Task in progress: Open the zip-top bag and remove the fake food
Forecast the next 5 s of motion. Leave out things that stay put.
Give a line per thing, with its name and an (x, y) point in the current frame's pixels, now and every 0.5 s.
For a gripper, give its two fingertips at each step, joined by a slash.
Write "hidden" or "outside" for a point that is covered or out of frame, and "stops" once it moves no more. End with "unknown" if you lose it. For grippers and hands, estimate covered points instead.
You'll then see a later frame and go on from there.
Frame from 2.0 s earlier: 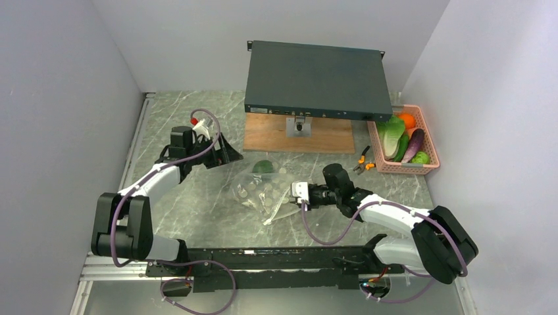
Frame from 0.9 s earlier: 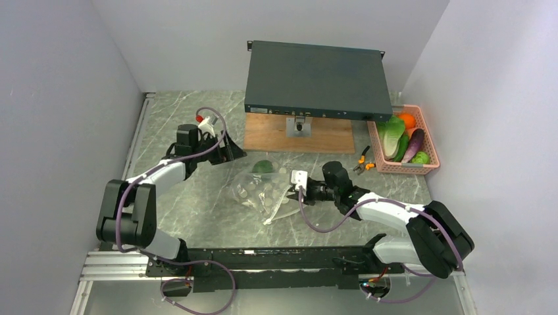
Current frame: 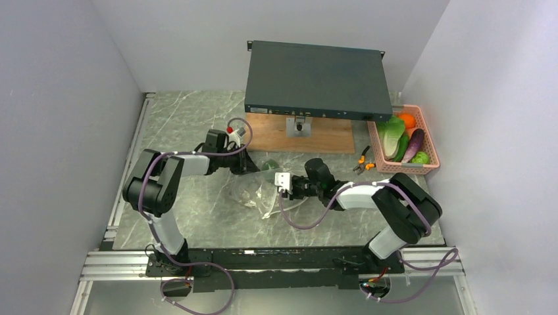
clear zip-top bag: (262, 187) (269, 186) (272, 185) (271, 185) (271, 184) (273, 182) stops
robot's left gripper: (259, 172)/(260, 171) (260, 175)/(260, 175) (261, 185)/(261, 185) (256, 181)/(260, 181) (249, 161)/(257, 160) (258, 160)/(264, 160) (264, 167)/(266, 167) (269, 182)/(270, 182) (257, 169)/(262, 170) (256, 153)/(261, 153) (264, 166)/(267, 165)
robot's right gripper: (278, 192)/(278, 186) (276, 186)/(278, 174) (273, 186)/(280, 168) (273, 191)/(279, 171) (273, 192)/(278, 172) (273, 189)/(279, 171) (275, 186)/(282, 168) (273, 184)/(280, 164) (272, 185)/(278, 166) stops

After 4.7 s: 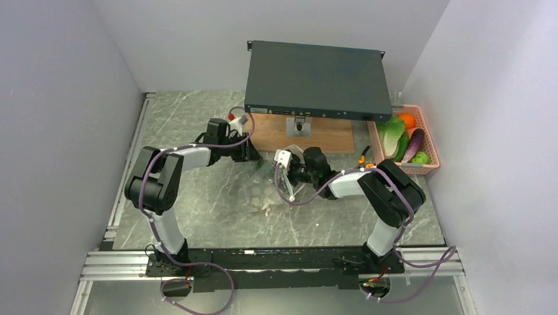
clear zip-top bag: (276, 181) (275, 182) (275, 182) (273, 182) (275, 182) (276, 182) (276, 182) (270, 178) (260, 167) (250, 160) (245, 153)
green fake avocado: (266, 168) (270, 172) (273, 174) (275, 173) (278, 173) (280, 173) (280, 173) (291, 167) (291, 158) (302, 160) (339, 157)
robot's left gripper: (259, 159)/(263, 159) (264, 167)/(268, 167) (266, 169)/(269, 169) (261, 168)/(266, 167) (245, 157)/(255, 158) (236, 159)/(246, 168) (250, 177)/(258, 190) (249, 182)/(249, 182) (239, 172)/(239, 172) (227, 171)/(227, 171) (224, 167)/(224, 167)
robot's right gripper: (271, 184)/(277, 164) (269, 187)/(276, 166) (267, 190)/(273, 168) (268, 187)/(272, 172) (273, 183)/(276, 167) (278, 183)/(280, 168) (278, 183)/(280, 168) (281, 178)/(283, 163) (284, 168)/(288, 154) (297, 170)/(301, 154) (330, 167)/(338, 153)

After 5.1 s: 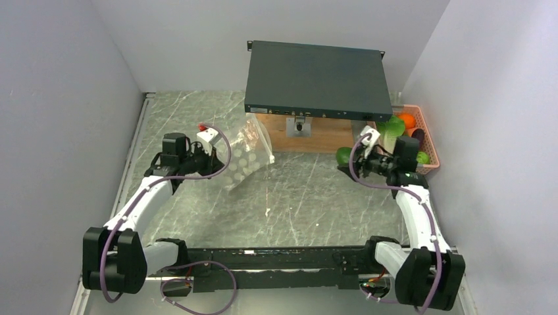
clear zip-top bag: (244, 152) (241, 146) (237, 140) (235, 137) (235, 137) (235, 137) (234, 137) (231, 138) (206, 138) (196, 139) (192, 140)
green fake avocado: (345, 157) (376, 159) (395, 152) (403, 145) (405, 146) (402, 150) stops
robot's left gripper: (224, 165)/(224, 165) (221, 158)/(221, 158) (219, 154)/(219, 154) (217, 154)/(217, 154) (217, 154)/(217, 154) (217, 155)/(217, 155) (216, 155)/(216, 155) (214, 156)/(214, 156) (180, 148)/(197, 150) (165, 119)/(190, 114) (181, 92)/(200, 83)
robot's right gripper: (338, 166)/(348, 153) (368, 166)/(382, 159) (382, 154)/(398, 149) (399, 139)/(415, 138) (400, 147)/(416, 145) (391, 152)/(412, 147) (396, 146)/(419, 141) (393, 134)/(417, 129) (382, 144)/(404, 138) (384, 146)/(408, 143) (402, 131)/(432, 134)

